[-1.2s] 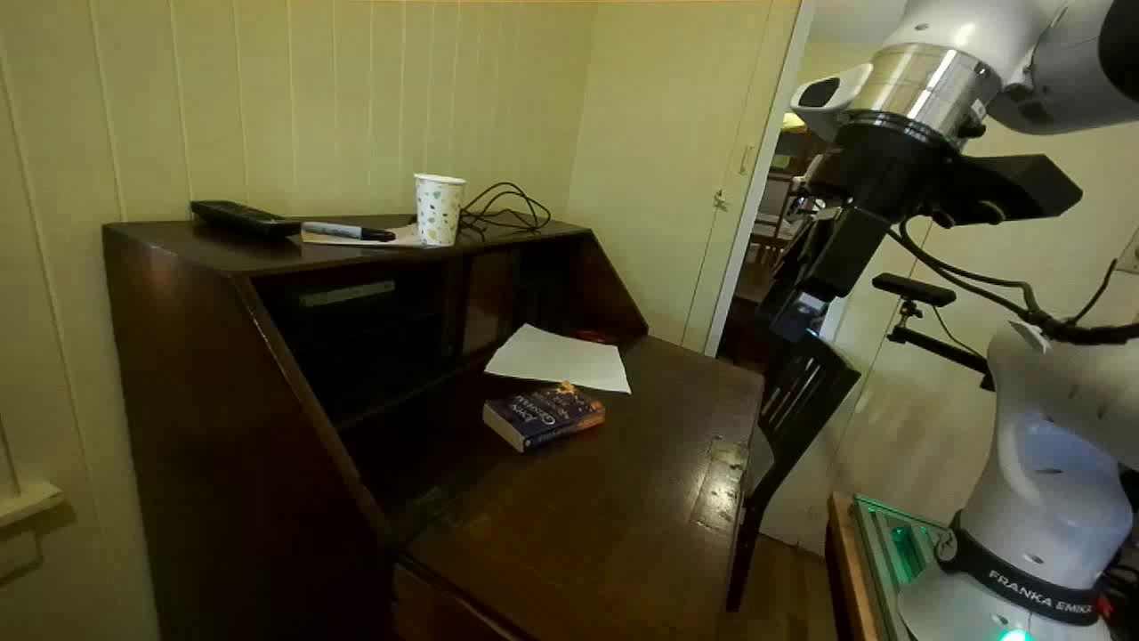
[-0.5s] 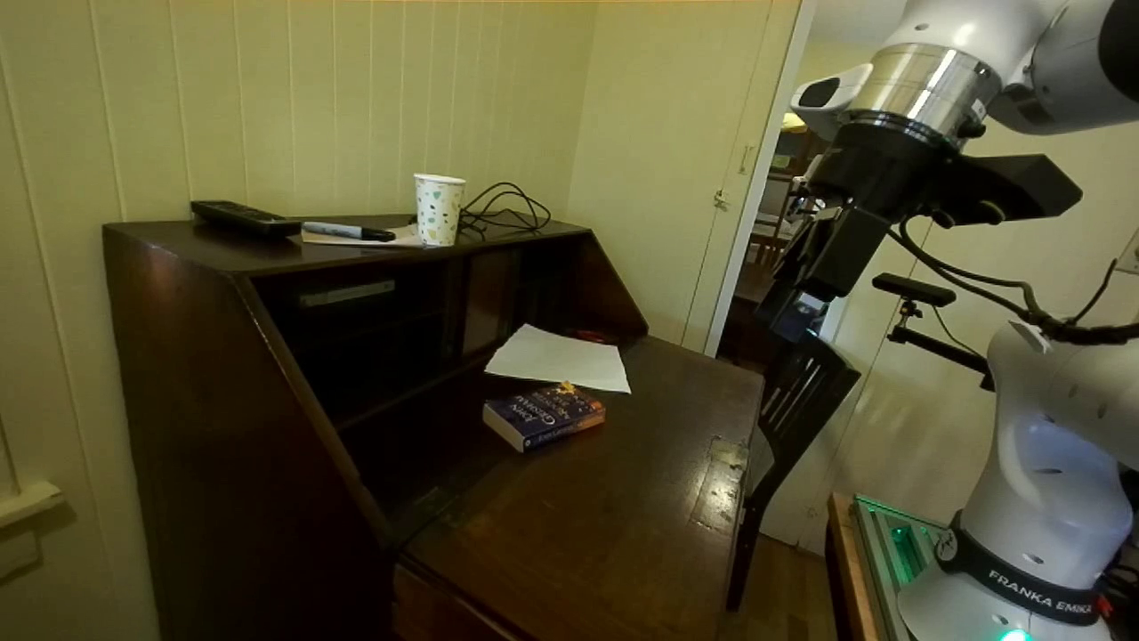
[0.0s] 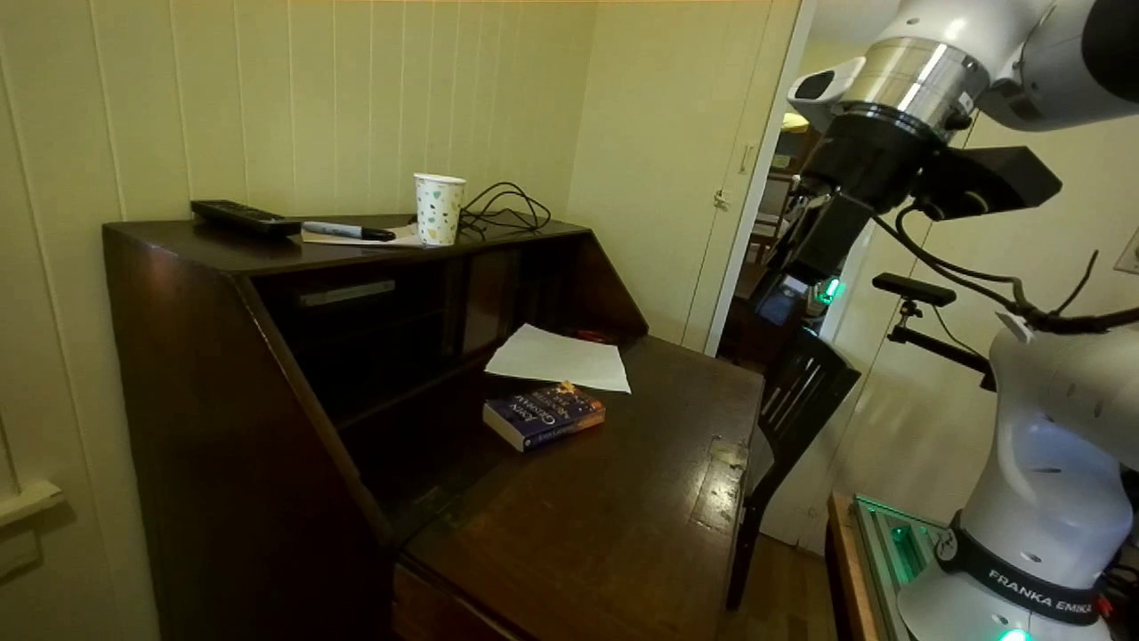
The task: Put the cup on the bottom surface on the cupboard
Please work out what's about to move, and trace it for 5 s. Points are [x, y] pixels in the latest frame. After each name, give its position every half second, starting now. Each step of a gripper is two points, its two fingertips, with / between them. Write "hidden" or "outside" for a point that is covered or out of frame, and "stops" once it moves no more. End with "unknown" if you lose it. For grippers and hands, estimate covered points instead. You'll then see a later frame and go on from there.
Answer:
gripper: [753, 306]/[762, 318] [716, 215]/[707, 212] [679, 143]/[681, 143] [665, 134]/[665, 135] [664, 119]/[654, 121] [623, 88]/[606, 93] [561, 77]/[542, 84] [544, 72]/[524, 80] [504, 95]/[483, 108] [482, 131]/[465, 145] [457, 155]/[446, 167]

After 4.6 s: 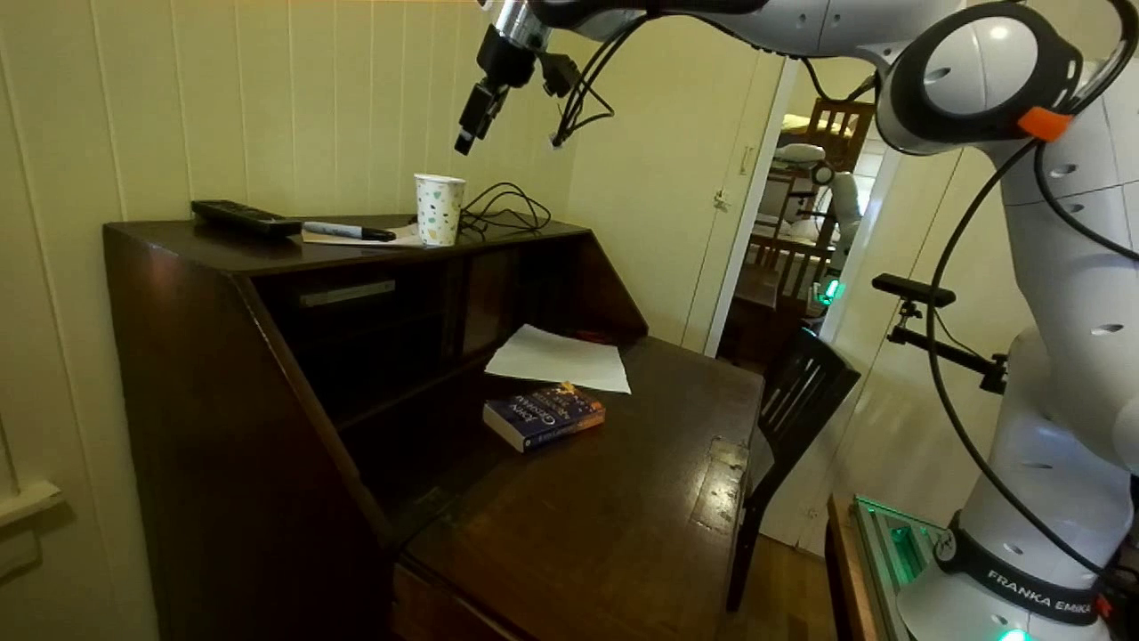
patterned white paper cup: [438, 208] [438, 208] [439, 208] [446, 203] [506, 205] [556, 232] [573, 275] [579, 277] [592, 295] [604, 313] [604, 324]
gripper: [479, 135]/[463, 150] [452, 159]/[442, 170] [440, 175]/[436, 180] [444, 180]/[443, 180] [508, 155]/[508, 155] [548, 212]/[547, 212] [560, 252]/[559, 252] [573, 256]/[571, 256] [607, 294]/[606, 294] [607, 302]/[606, 303] [574, 293]/[573, 293]

